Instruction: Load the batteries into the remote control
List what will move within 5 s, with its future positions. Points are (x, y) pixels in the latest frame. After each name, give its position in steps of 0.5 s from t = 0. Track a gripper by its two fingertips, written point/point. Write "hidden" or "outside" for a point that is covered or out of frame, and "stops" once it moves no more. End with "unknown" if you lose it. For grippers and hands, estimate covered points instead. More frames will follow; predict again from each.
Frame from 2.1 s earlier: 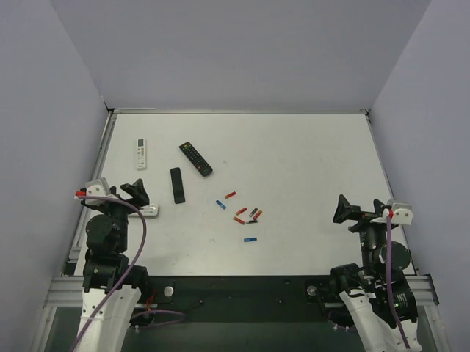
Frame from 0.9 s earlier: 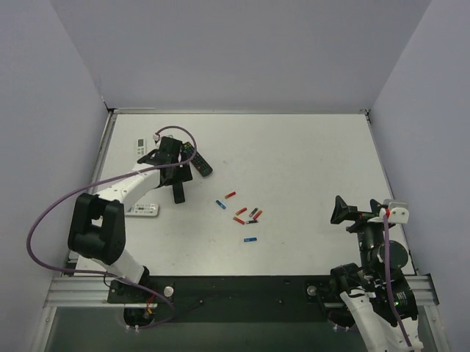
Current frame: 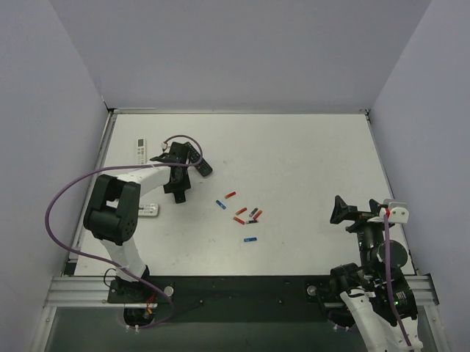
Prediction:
slim black remote control: (177, 185) (191, 191) (232, 193) (257, 205) (258, 206) (259, 204) (261, 201) (261, 199) (257, 196) (250, 193) (253, 211)
black battery cover: (178, 196) (193, 199) (240, 180) hidden hidden hidden hidden hidden hidden (267, 187) (270, 209)
robot's left gripper: (172, 192)/(183, 189) (183, 195)/(194, 193) (225, 197)/(233, 200) (252, 206)/(257, 213) (252, 207)/(257, 215) (245, 195)/(256, 212) (238, 194)/(252, 216) (248, 194)/(255, 207) (252, 200)/(255, 205) (236, 197)/(238, 202) (235, 216)/(236, 221)
robot's right gripper: (337, 195)/(370, 198) (312, 195)/(341, 191) (279, 190)/(297, 187) (261, 192)/(270, 186) (261, 193)/(263, 190) (265, 190)/(268, 190) (271, 185)/(274, 189) (272, 184)/(274, 190) (270, 183)/(273, 193) (266, 197)/(280, 191) (263, 221)/(268, 202)

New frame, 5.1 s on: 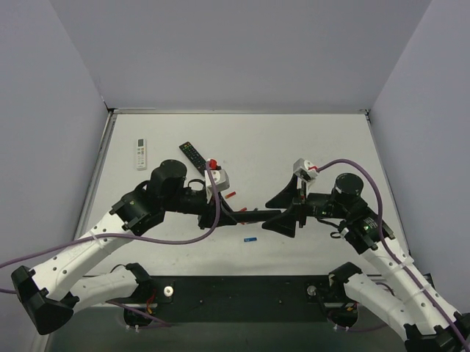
slim black remote control: (253, 216) (252, 214) (246, 200) (237, 183) (231, 183) (224, 180) (215, 187) (210, 193) (211, 194) (206, 190) (198, 190)
black battery cover: (271, 216) (271, 216) (264, 208) (253, 196) (247, 196) (240, 194) (229, 200) (222, 204) (222, 205) hidden hidden
robot's left gripper: (236, 217)/(237, 221) (237, 219)/(238, 224) (220, 186)/(234, 205) (222, 168)/(232, 177) (227, 166)/(231, 171) (226, 169)/(227, 170) (210, 178)/(212, 177) (208, 185)/(211, 183) (211, 186)/(213, 184) (207, 184)/(209, 182) (197, 171)/(199, 170)
robot's right gripper: (263, 224)/(265, 205) (262, 226)/(262, 223) (256, 206)/(257, 204) (240, 193)/(240, 192) (236, 193)/(237, 192) (234, 195)/(235, 193) (231, 196)/(248, 179) (217, 215)/(232, 195) (220, 213)/(228, 201) (220, 211)/(226, 202) (232, 224)/(238, 216)

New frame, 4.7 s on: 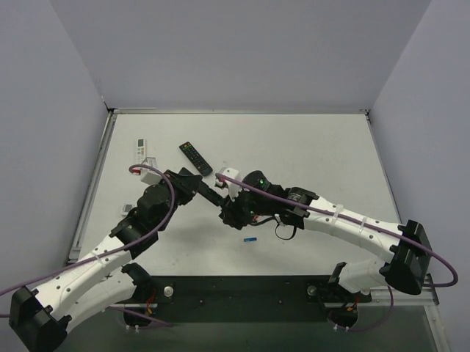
slim black remote control: (201, 187) (195, 193) (196, 219) (196, 221) (197, 224) stops
robot's left gripper: (197, 178)/(200, 176) (191, 183)/(194, 181) (194, 209)/(197, 208) (194, 211)/(196, 210) (196, 214)/(198, 214) stops
robot's right gripper: (224, 220)/(230, 212) (251, 207)/(259, 202) (283, 208)/(292, 207) (277, 213)/(298, 211) (250, 197)/(269, 187) (244, 201)/(261, 194) (245, 207)/(255, 202) (238, 215)/(244, 211) (236, 214)/(242, 211) (232, 210)/(243, 208) (231, 197)/(239, 199)

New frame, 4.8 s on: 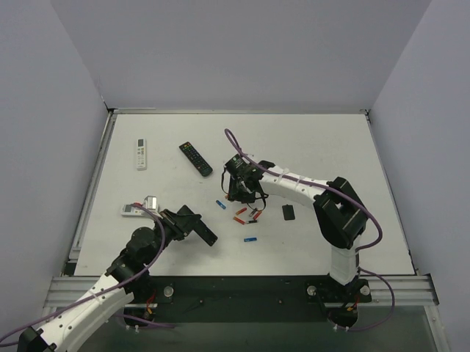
slim black remote control: (197, 225) (196, 226) (195, 227) (195, 227) (196, 226) (199, 224) (202, 218) (204, 213) stops
red-orange battery: (230, 195) (230, 195) (230, 196) (232, 198) (235, 200) (235, 200) hidden hidden hidden (216, 220) hidden
robot's left gripper: (197, 215)/(199, 214) (195, 216)/(197, 215) (195, 217)/(197, 216) (195, 217)/(197, 216) (195, 218)/(197, 217) (198, 214)/(200, 213) (204, 205)/(205, 205) (204, 202)/(204, 201) (201, 199)/(202, 199) stops
robot's right gripper: (233, 201)/(242, 202) (230, 192)/(237, 194) (230, 191)/(235, 193) (231, 194)/(234, 194) (232, 196)/(237, 194) (233, 196)/(235, 195) (230, 181)/(233, 179) (214, 203)/(216, 201) (208, 210)/(210, 207) (206, 213)/(208, 210) (207, 216)/(209, 214)

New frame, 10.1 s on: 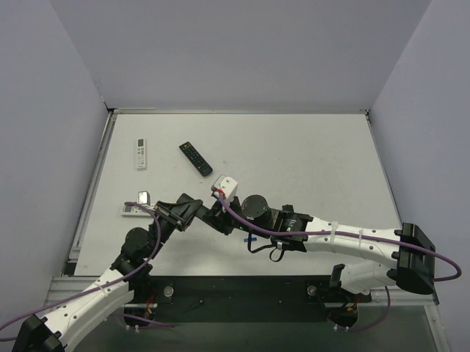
robot's left gripper: (201, 201)/(200, 200) (201, 202)/(201, 200) (201, 202)/(200, 200) (201, 202)/(201, 200) (203, 204)/(204, 203) (207, 207)/(207, 206) stops
robot's right gripper: (204, 216)/(206, 213) (204, 217)/(207, 213) (204, 217)/(207, 213) (202, 219)/(208, 211) (204, 221)/(218, 200) (214, 212)/(224, 199) (216, 224)/(221, 217) (213, 226)/(216, 222) (213, 226)/(215, 224) (212, 229)/(216, 223) (213, 223)/(218, 218)

